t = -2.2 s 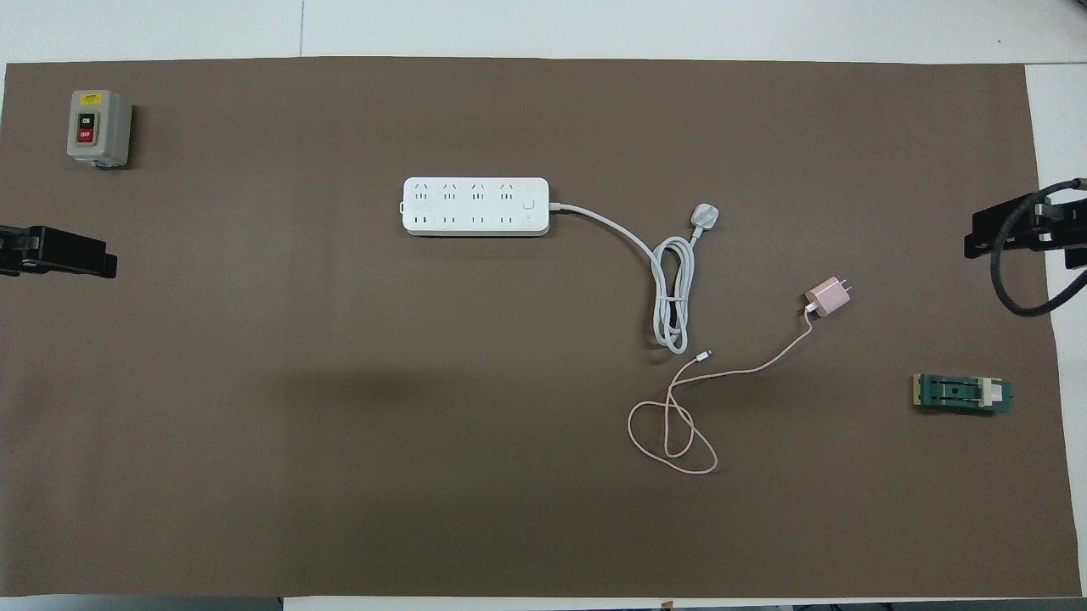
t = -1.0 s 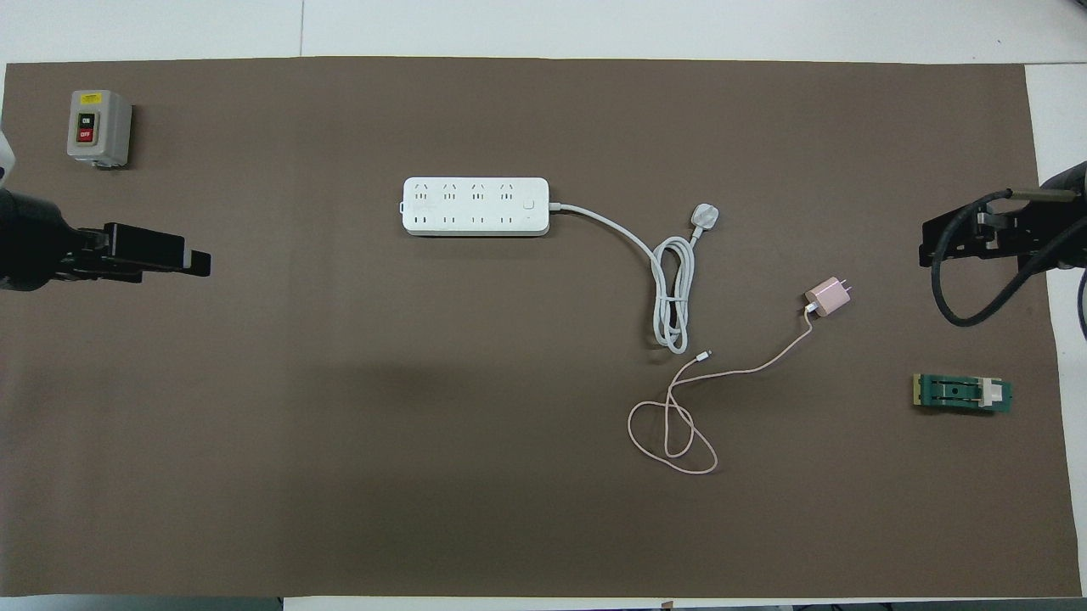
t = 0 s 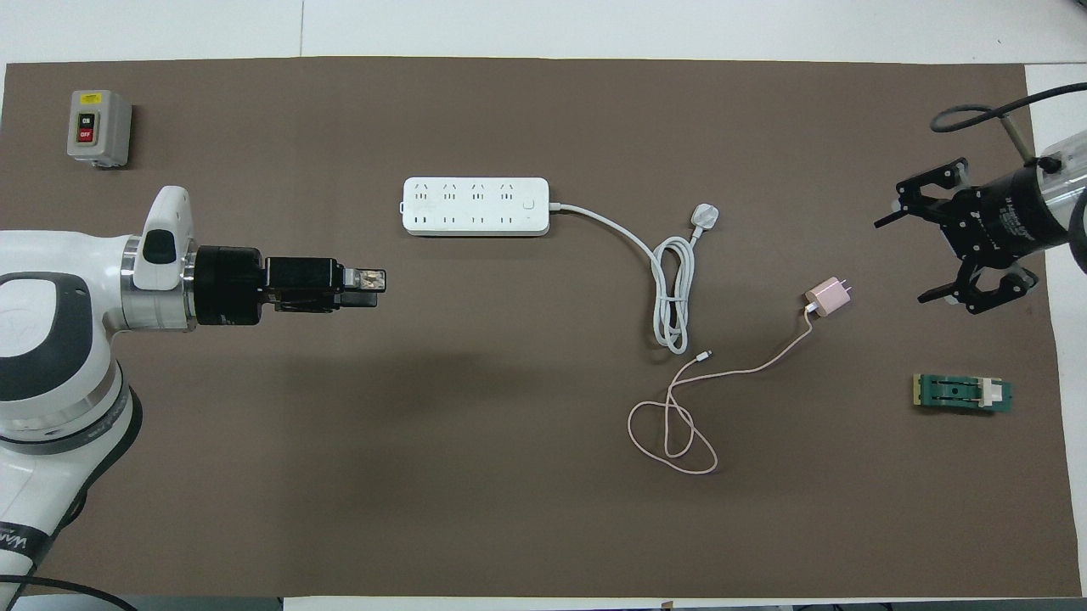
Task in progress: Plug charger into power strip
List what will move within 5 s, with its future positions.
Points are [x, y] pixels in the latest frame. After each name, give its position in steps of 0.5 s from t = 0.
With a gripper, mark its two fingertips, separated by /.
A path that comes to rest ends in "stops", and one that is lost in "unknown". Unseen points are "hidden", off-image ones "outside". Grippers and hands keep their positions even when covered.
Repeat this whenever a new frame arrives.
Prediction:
pink charger with cable: [827, 297] [827, 297] [827, 297] [827, 297] [827, 297] [827, 297] [828, 298] [826, 294] [786, 274] [711, 247] [615, 244]
robot's left gripper: [381, 279]/[372, 294] [406, 274]/[420, 292] [444, 266]/[461, 285] [445, 261]/[459, 281] [448, 259]/[460, 277] [447, 258]/[458, 274] stops
robot's right gripper: [925, 293]/[883, 225] [876, 301]/[839, 242] [876, 301]/[845, 246] [852, 307]/[822, 255] [846, 318]/[816, 266] [844, 321]/[814, 270] [839, 323]/[813, 276] [827, 310]/[814, 284] [792, 286]/[782, 257] [705, 266]/[698, 233] [622, 261]/[617, 226]

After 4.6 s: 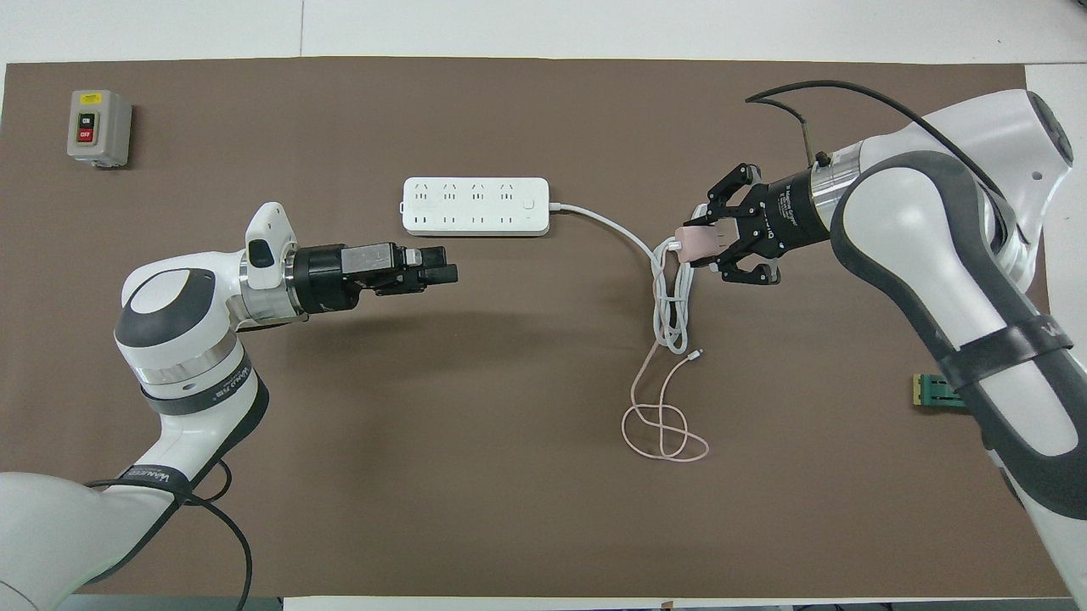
pink charger with cable: [698, 243] [595, 244] [520, 260] [497, 267] [485, 272] stops
robot's left gripper: [442, 254]/[453, 269] [443, 253]/[454, 269] [447, 253]/[457, 269] [456, 254]/[463, 269] [458, 253]/[463, 267] [462, 253]/[464, 267] [460, 247]/[458, 261] [460, 251]/[455, 264] [476, 263]/[468, 276] [481, 264]/[476, 272] [482, 266]/[478, 270]
robot's right gripper: [694, 262]/[687, 228] [593, 264]/[589, 228] [511, 280]/[509, 243] [481, 293]/[480, 257] stops

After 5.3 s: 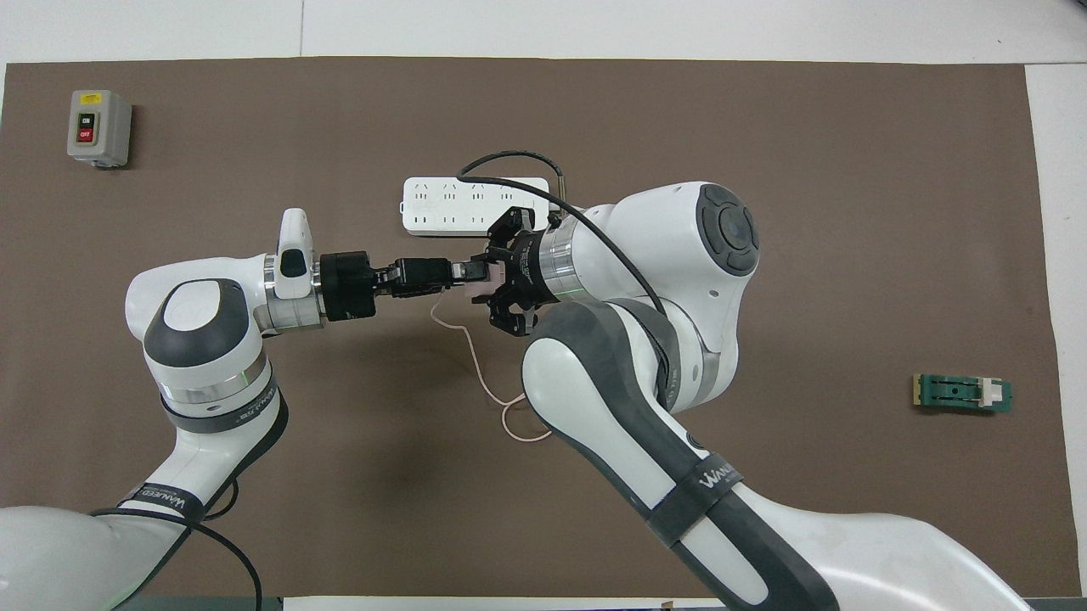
pink charger with cable: [481, 277] [466, 273] [388, 269] [286, 275] [223, 284] [179, 284] [149, 270] [175, 262] [264, 239] [324, 224] [361, 211]
robot's left gripper: [481, 266]/[478, 270] [472, 264]/[468, 268] [394, 249]/[389, 255] [278, 270]/[264, 278] [225, 278]/[207, 287] [173, 267]/[151, 278] [140, 250]/[122, 271] [174, 245]/[165, 270] [257, 231]/[253, 256] [310, 214]/[307, 237] [357, 201]/[355, 222]
robot's right gripper: [479, 297]/[478, 261] [485, 313]/[482, 241] [512, 323]/[497, 254] [612, 305]/[570, 250] [730, 265]/[667, 236] [885, 255]/[806, 248] [934, 275]/[847, 274] [974, 268]/[887, 273] [959, 274]/[871, 281] [978, 296]/[886, 304] [990, 301]/[896, 309]

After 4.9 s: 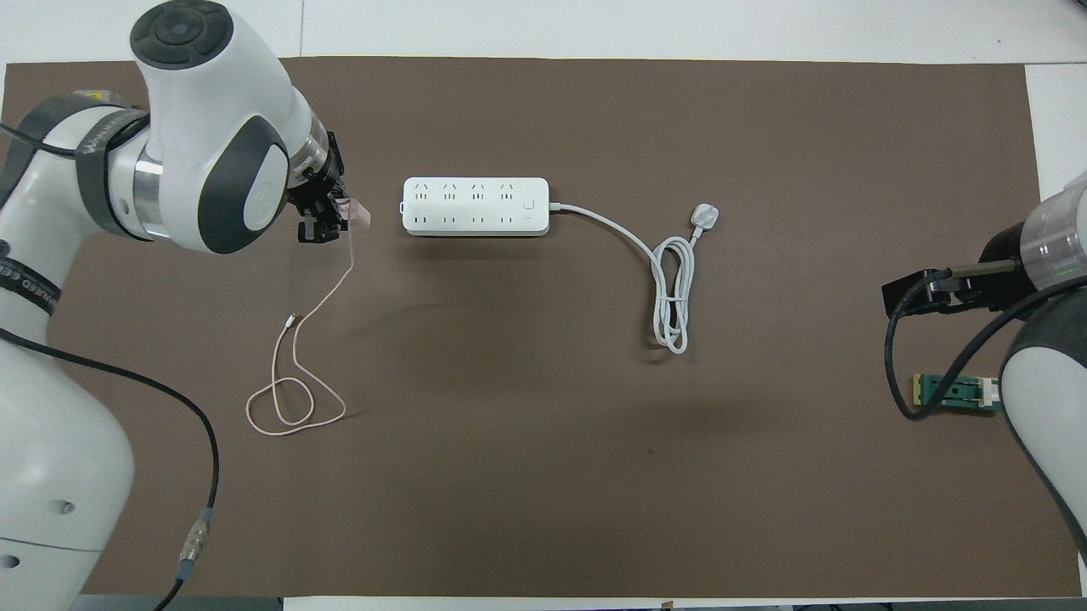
pink charger with cable: [353, 212] [382, 210] [398, 214] [410, 220] [413, 222] [414, 221] [410, 210] [414, 210] [418, 205] stops
robot's left gripper: [345, 203]/[343, 225] [376, 201]/[374, 222] [386, 201]/[384, 222] [395, 208]/[394, 229] [402, 212]/[400, 232] [399, 208]/[397, 228] [398, 200]/[397, 220] [401, 200]/[400, 220] [406, 194]/[405, 214] stops
robot's right gripper: [989, 300]/[895, 307] [988, 301]/[894, 309] [991, 302]/[898, 309] [1026, 300]/[931, 302] [1076, 295]/[982, 290] [1065, 295]/[972, 291] stops

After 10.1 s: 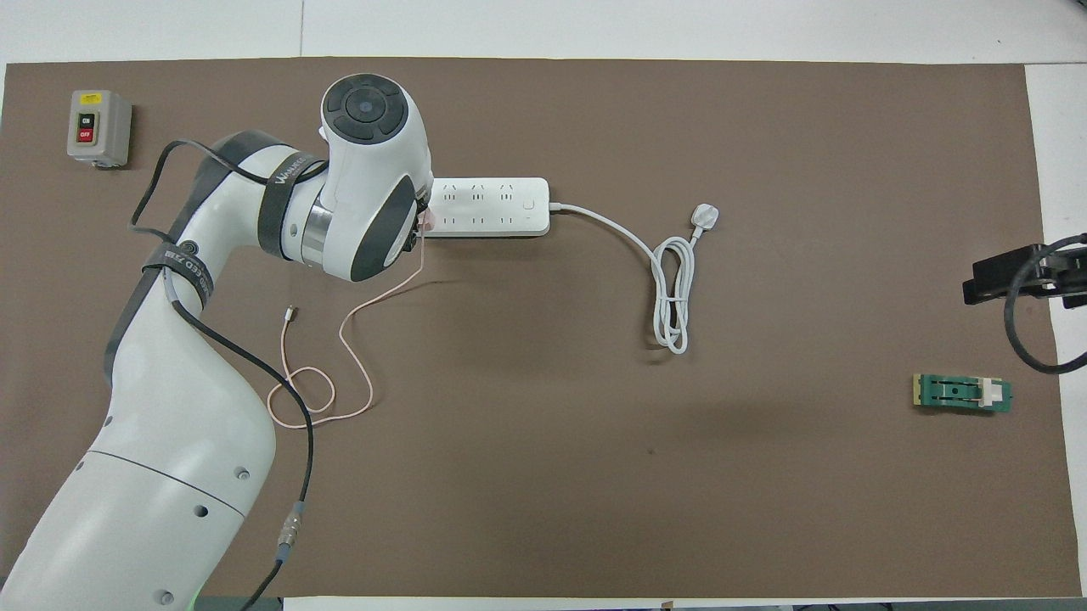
robot's left gripper: [411, 207]/[410, 227] [412, 207]/[410, 227] [415, 209]/[412, 232] [409, 185]/[400, 244] [342, 159]/[320, 225] [202, 191]/[134, 246] [33, 295]/outside [36, 313]/outside [47, 322]/outside [91, 329]/outside [96, 336]/outside

